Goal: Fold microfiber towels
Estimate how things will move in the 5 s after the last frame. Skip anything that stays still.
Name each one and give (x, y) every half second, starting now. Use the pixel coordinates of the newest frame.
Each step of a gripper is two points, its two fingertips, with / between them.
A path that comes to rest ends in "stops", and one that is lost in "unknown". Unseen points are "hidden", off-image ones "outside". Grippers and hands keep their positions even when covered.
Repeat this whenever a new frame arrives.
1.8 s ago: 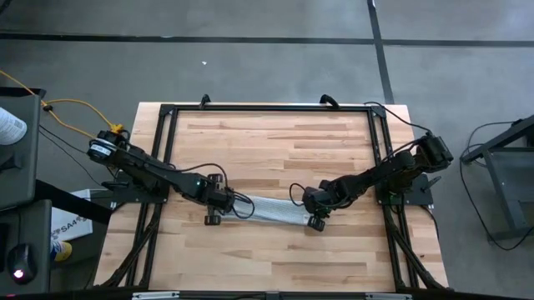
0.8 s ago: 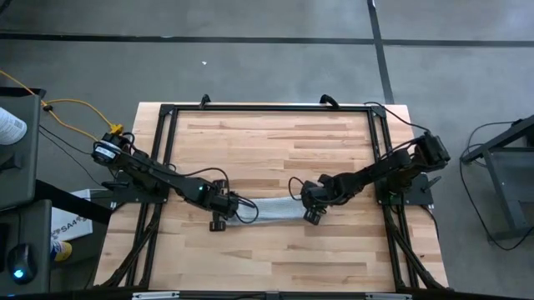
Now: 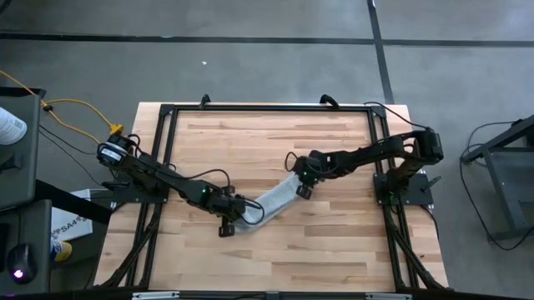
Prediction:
light blue microfiber towel: (269, 204) (274, 206) (275, 206) (275, 206) (274, 206) (275, 204) (278, 203) stops
robot's left gripper: (237, 218)/(237, 218) (247, 223)/(247, 223) (246, 223)/(246, 223) (246, 223)/(246, 223) (246, 224)/(246, 224) (250, 226)/(250, 226) (260, 234)/(260, 234) (270, 247)/(270, 247) (266, 238)/(266, 238) (266, 244)/(266, 244) (277, 238)/(277, 238)
robot's right gripper: (301, 178)/(301, 178) (297, 176)/(297, 176) (305, 177)/(305, 177) (308, 182)/(308, 182) (301, 180)/(301, 180) (296, 171)/(296, 171) (289, 169)/(289, 169) (288, 167)/(288, 167) (287, 176)/(287, 176) stops

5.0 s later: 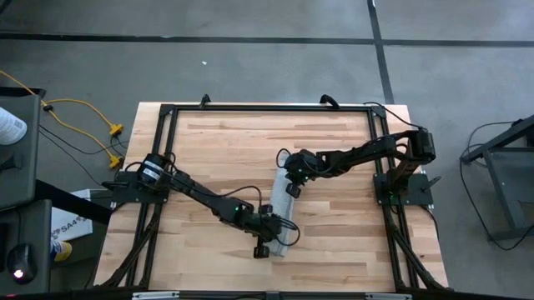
robot's left gripper: (277, 238)/(277, 238) (278, 237)/(278, 237) (277, 235)/(277, 235) (273, 231)/(273, 231) (266, 216)/(266, 216) (257, 179)/(257, 179) (258, 163)/(258, 163) (255, 154)/(255, 154) (254, 157)/(254, 160) (256, 159)/(256, 164) (257, 160)/(257, 165)
robot's right gripper: (286, 176)/(286, 176) (291, 176)/(291, 176) (284, 179)/(284, 179) (273, 172)/(273, 172) (280, 167)/(280, 167) (289, 156)/(289, 156) (290, 148)/(290, 148) (289, 143)/(289, 143) (290, 147)/(291, 145) (287, 151)/(291, 146) (284, 154)/(288, 149)

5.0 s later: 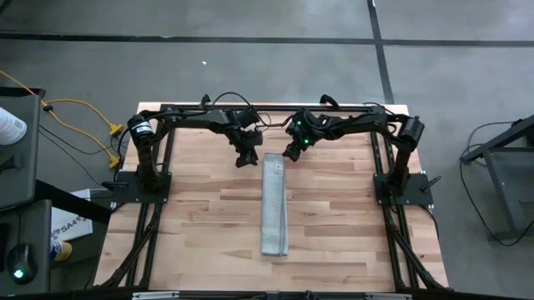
robot's left gripper: (257, 160)/(257, 165) (257, 160)/(256, 165) (258, 159)/(258, 164) (261, 161)/(262, 165) (261, 155)/(264, 158) (263, 154)/(267, 161) (262, 152)/(268, 160) (261, 154)/(268, 161) (263, 158)/(270, 163) (259, 159)/(267, 164) (265, 158)/(271, 163)
robot's right gripper: (284, 154)/(288, 149) (280, 158)/(285, 153) (280, 162)/(283, 157) (280, 163)/(283, 158) (280, 164)/(283, 158) (279, 166)/(282, 161) stops

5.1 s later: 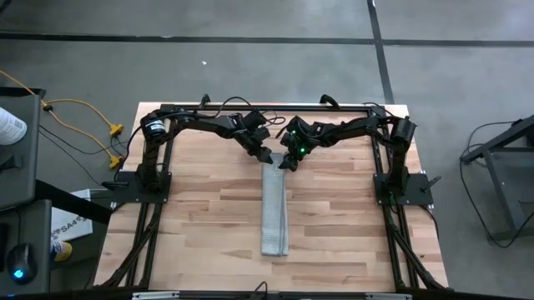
robot's left gripper: (264, 157)/(271, 162) (263, 158)/(271, 163) (262, 157)/(269, 162) (262, 151)/(270, 156) (263, 153)/(270, 159) (264, 155)/(269, 158) (264, 157)/(266, 158) (265, 157)/(266, 157) (265, 155)/(265, 155) (261, 166)/(261, 166) (260, 177)/(260, 177)
robot's right gripper: (279, 168)/(282, 162) (279, 163)/(282, 158) (279, 159)/(283, 155) (278, 160)/(283, 156) (279, 161)/(283, 157) (280, 160)/(282, 158) (281, 159)/(281, 159) (281, 159)/(281, 159) (282, 157)/(282, 157) (282, 167)/(282, 167) (284, 178)/(284, 178)

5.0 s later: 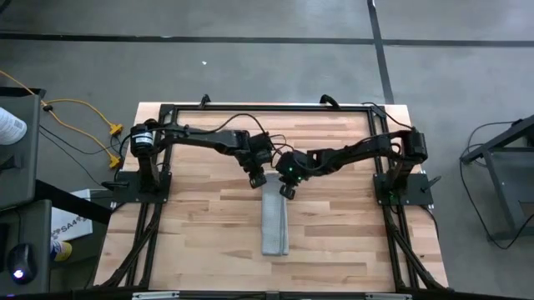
light blue microfiber towel: (275, 214) (275, 216) (275, 218) (275, 220) (275, 224) (276, 228) (277, 234) (276, 238) (275, 240) stops
robot's left gripper: (260, 177)/(260, 177) (262, 177)/(262, 177) (262, 183)/(262, 183) (261, 196)/(261, 196) (262, 214)/(262, 214) (260, 227)/(260, 227) (260, 238)/(260, 238) (257, 245)/(257, 245) (257, 253)/(257, 253) stops
robot's right gripper: (284, 178)/(284, 178) (287, 180)/(287, 180) (288, 187)/(288, 187) (288, 197)/(288, 197) (290, 213)/(290, 213) (288, 226)/(288, 226) (289, 236)/(289, 236) (286, 249)/(286, 249) (286, 258)/(286, 258) (286, 260)/(286, 260) (286, 264)/(286, 263)

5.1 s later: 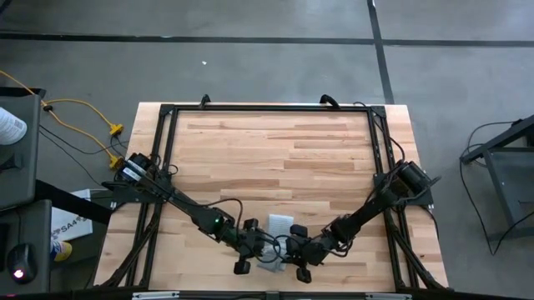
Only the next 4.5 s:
robot's left gripper: (256, 257)/(256, 257) (253, 261)/(253, 262) (258, 267)/(257, 268) stops
robot's right gripper: (286, 265)/(286, 265) (288, 273)/(287, 272) (284, 275)/(284, 274) (283, 274)/(283, 274) (286, 279)/(286, 279) (288, 285)/(285, 276) (291, 277)/(289, 270) (280, 260)/(280, 260) stops

